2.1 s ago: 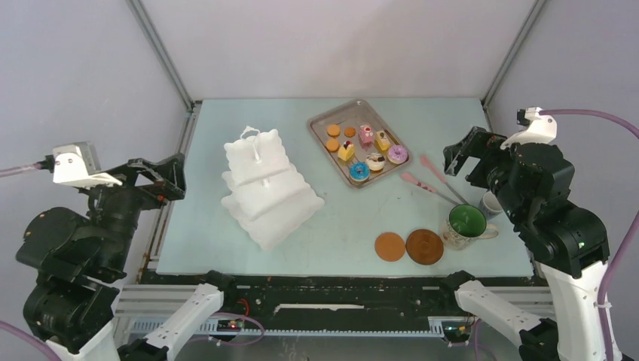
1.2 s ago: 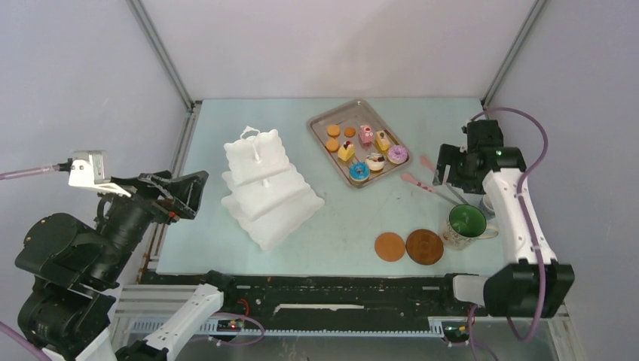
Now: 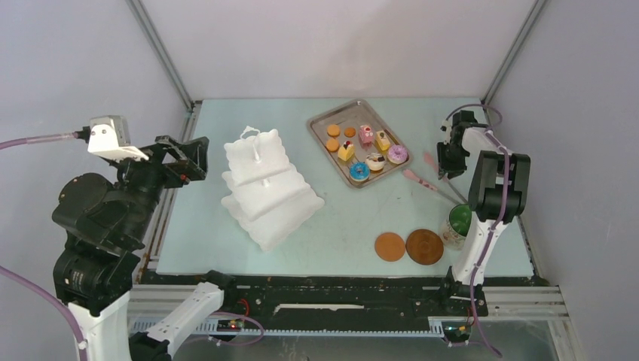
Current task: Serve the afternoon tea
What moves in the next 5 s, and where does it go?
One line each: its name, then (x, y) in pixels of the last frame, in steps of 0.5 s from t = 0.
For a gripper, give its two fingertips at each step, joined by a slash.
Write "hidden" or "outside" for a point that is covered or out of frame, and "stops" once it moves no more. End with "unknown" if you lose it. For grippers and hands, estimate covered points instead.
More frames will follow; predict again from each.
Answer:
pink-tipped metal tongs: (436, 182) (435, 180) (433, 175) (431, 171) (431, 171) (432, 172) (433, 174) (429, 174) (421, 176) (420, 190) (417, 199)
left gripper: (208, 139)/(205, 178) (208, 139)/(206, 178) (210, 140)/(207, 179) (214, 142)/(209, 181) (219, 145)/(213, 183) (222, 144)/(215, 182) (224, 143)/(217, 180) (226, 143)/(218, 180) (224, 143)/(216, 181) stops
right gripper: (440, 178)/(449, 179) (442, 180)/(448, 180) (438, 170)/(450, 173) (432, 160)/(451, 166) (423, 168)/(445, 174) (422, 173)/(442, 178) (426, 176)/(441, 180) (422, 177)/(438, 183) (413, 179)/(429, 183) (411, 194)/(429, 197) (402, 206)/(425, 211)

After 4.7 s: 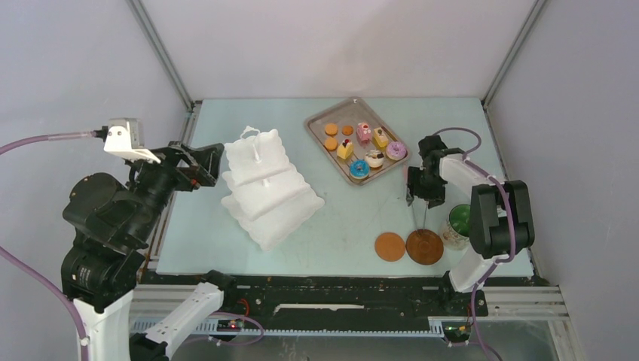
pink-tipped metal tongs: (418, 197) (415, 199) (414, 198) (413, 195) (406, 189) (396, 180) (406, 162) (411, 158) (408, 161) (404, 161) (403, 161)
left gripper: (223, 145)/(215, 184) (222, 147)/(214, 186) (219, 150)/(211, 190) (219, 149)/(211, 189) (225, 145)/(215, 183) (230, 151)/(217, 187) (230, 156)/(216, 191) (232, 151)/(220, 185) stops
right gripper: (408, 203)/(428, 207) (396, 208)/(422, 213) (401, 208)/(420, 213) (405, 204)/(421, 210) (401, 197)/(418, 204) (393, 186)/(410, 196) (402, 168)/(417, 178) (407, 163)/(422, 172) (404, 167)/(419, 174) stops

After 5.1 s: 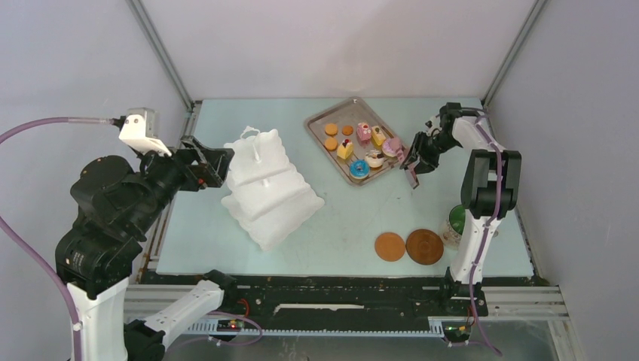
pink-tipped metal tongs: (403, 162) (405, 162) (411, 158) (393, 160) (340, 175) (314, 179) (307, 180) (299, 182) (296, 182) (297, 182) (304, 174)
pink frosted donut: (391, 149) (393, 149) (400, 143) (375, 140) (318, 154) (293, 156) (287, 161) (282, 165) hidden hidden hidden
left gripper: (234, 151)/(221, 185) (234, 150)/(221, 185) (234, 150)/(221, 184) (235, 150)/(221, 186) (231, 159)/(215, 195) (231, 164)/(215, 201) (230, 164)/(214, 201) stops
right gripper: (401, 167)/(414, 174) (402, 167)/(411, 171) (408, 165)/(416, 168) (391, 170)/(399, 173) (341, 186)/(349, 188) (313, 187)/(321, 188) (305, 187)/(313, 188) (296, 187)/(305, 188) (291, 187)/(302, 188) (291, 189)/(306, 188) (302, 184)/(317, 185)

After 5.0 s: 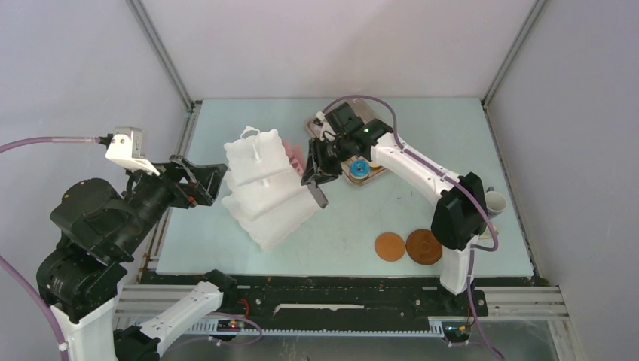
pink-tipped metal tongs: (305, 174) (359, 157) (393, 167) (395, 170) (390, 174) (387, 174) (385, 175) (369, 179) (346, 185) (316, 182) (316, 196)
white chocolate-drizzled donut: (374, 159) hidden (374, 159) (374, 159) (374, 159) (374, 158) (372, 158) (351, 160) (323, 162) (291, 157) (285, 179)
left gripper: (227, 167)/(212, 203) (229, 166)/(214, 201) (235, 156)/(221, 191) (243, 150)/(230, 182) (236, 148)/(224, 182) (234, 148)/(222, 183) (230, 150)/(219, 185) stops
right gripper: (303, 183)/(318, 184) (356, 168)/(370, 173) (391, 174)/(405, 181) (392, 178)/(406, 184) (388, 180)/(402, 186) (385, 181)/(398, 186) (383, 182)/(392, 186) (368, 188)/(377, 190) (347, 195)/(356, 196) (318, 192)/(327, 192) (318, 206)/(328, 206)

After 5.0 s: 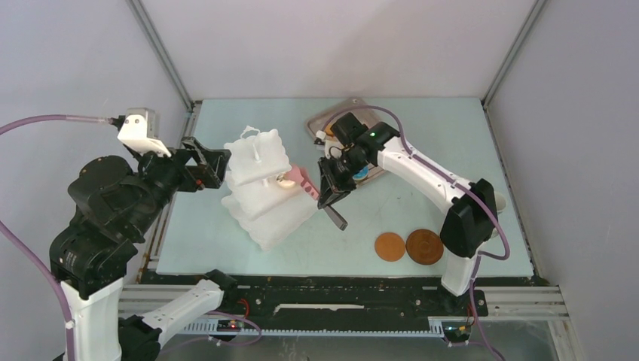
pink-tipped metal tongs: (316, 196) (313, 195) (317, 189) (336, 185) (361, 185) (381, 186) (376, 187) (374, 187) (372, 186) (377, 174) (342, 209)
blue frosted donut: (358, 171) (358, 171) (358, 171) (358, 171) (358, 171) (358, 171) (358, 170) (356, 170) (355, 168) (357, 152) (312, 186)
right gripper: (318, 206)/(327, 206) (315, 205)/(328, 204) (318, 200)/(334, 198) (336, 196)/(352, 195) (360, 195)/(376, 197) (379, 195)/(394, 199) (374, 197)/(388, 200) (372, 195)/(385, 198) (371, 194)/(381, 196) (376, 184)/(385, 186) (343, 221)/(352, 222)

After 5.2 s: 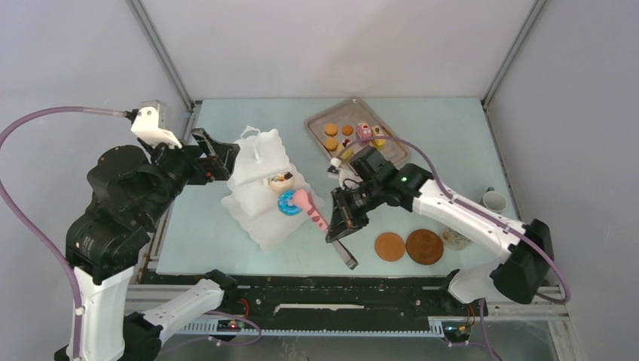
pink-tipped metal tongs: (324, 227) (300, 221) (283, 216) (287, 214) (297, 212) (322, 215) (370, 175) (363, 165) (351, 164) stops
blue frosted donut: (290, 203) (267, 201) (250, 199) (252, 201) stops
left gripper: (240, 146)/(229, 179) (240, 149)/(227, 184) (240, 152)/(225, 188) (240, 152)/(225, 188) (243, 150)/(229, 186) (247, 149)/(234, 183) (243, 149)/(232, 184) (231, 151)/(222, 187) stops
right gripper: (326, 240)/(335, 240) (303, 233)/(312, 232) (286, 227)/(296, 225) (287, 226)/(302, 222) (298, 224)/(314, 221) (324, 228)/(340, 226) (369, 188)/(384, 190) (360, 175)/(374, 178) (346, 172)/(360, 174) stops

